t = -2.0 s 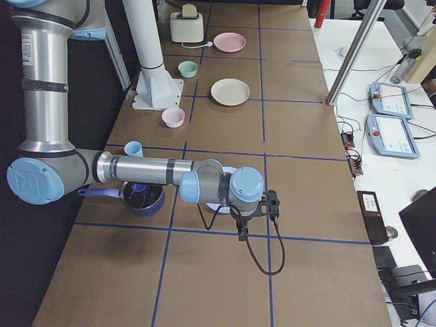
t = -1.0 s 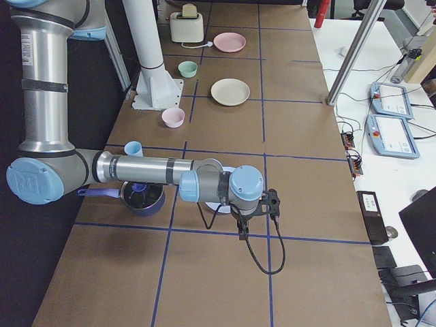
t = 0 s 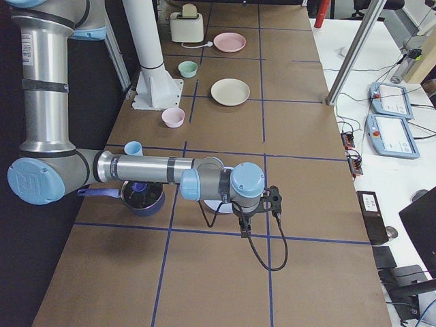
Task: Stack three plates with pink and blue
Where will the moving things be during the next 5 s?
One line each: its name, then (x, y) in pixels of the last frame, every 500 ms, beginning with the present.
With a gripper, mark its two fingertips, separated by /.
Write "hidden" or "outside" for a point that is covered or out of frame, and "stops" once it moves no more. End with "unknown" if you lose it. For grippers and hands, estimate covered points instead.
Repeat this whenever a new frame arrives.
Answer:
pink plate: (230, 42) (230, 42) (230, 42) (230, 42) (233, 40) (237, 38) (243, 40) (242, 53) (231, 76) (229, 85) (230, 90)
robot's left gripper: (241, 9)/(241, 14) (233, 27)/(234, 32) (229, 36)/(230, 41) (228, 38)/(229, 43) (228, 41)/(228, 42) (230, 35)/(230, 35) (239, 35)/(239, 35) (233, 57)/(234, 57) (222, 71)/(222, 71) (219, 74)/(220, 74) (218, 72)/(222, 75)
robot's right gripper: (241, 206)/(244, 230) (242, 205)/(245, 230) (243, 204)/(245, 229) (243, 204)/(245, 229) (243, 204)/(245, 229) (243, 204)/(245, 229) (244, 199)/(247, 223) (244, 197)/(247, 221) stops

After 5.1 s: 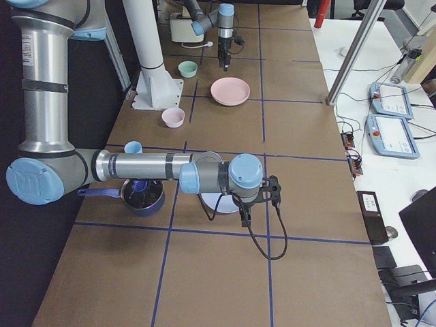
light blue plate: (223, 190) (225, 190) (226, 190) (226, 189) (225, 189) (224, 189) (235, 172) (248, 150) (260, 111) (254, 97) (244, 90)
robot's left gripper: (219, 71)/(223, 74) (223, 61)/(228, 66) (224, 50)/(228, 56) (225, 47)/(229, 53) (226, 47)/(230, 52) (226, 46)/(231, 51) (228, 41)/(231, 47) (235, 27)/(235, 34) (241, 12)/(240, 19) (243, 9)/(242, 15) (244, 8)/(242, 13)
robot's right gripper: (242, 195)/(244, 219) (239, 191)/(239, 213) (230, 200)/(229, 221) (224, 203)/(224, 223) (221, 209)/(220, 223) (222, 211)/(222, 214) (230, 200)/(230, 202) (251, 171)/(251, 172) (261, 130)/(261, 131) (248, 103)/(248, 104) (234, 95)/(233, 96)

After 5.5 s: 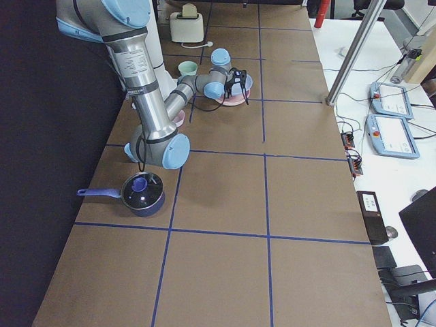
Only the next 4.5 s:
robot's left gripper: (244, 8)/(242, 14) (243, 8)/(242, 14) (243, 8)/(242, 14) (245, 3)/(243, 8) outside/(241, 5) stops
robot's right gripper: (230, 95)/(229, 96) (230, 93)/(230, 96) (234, 90)/(232, 102) (244, 106)/(245, 119) (253, 129)/(257, 144) (258, 167)/(262, 187) (249, 193)/(249, 215) (239, 210)/(239, 234) stops

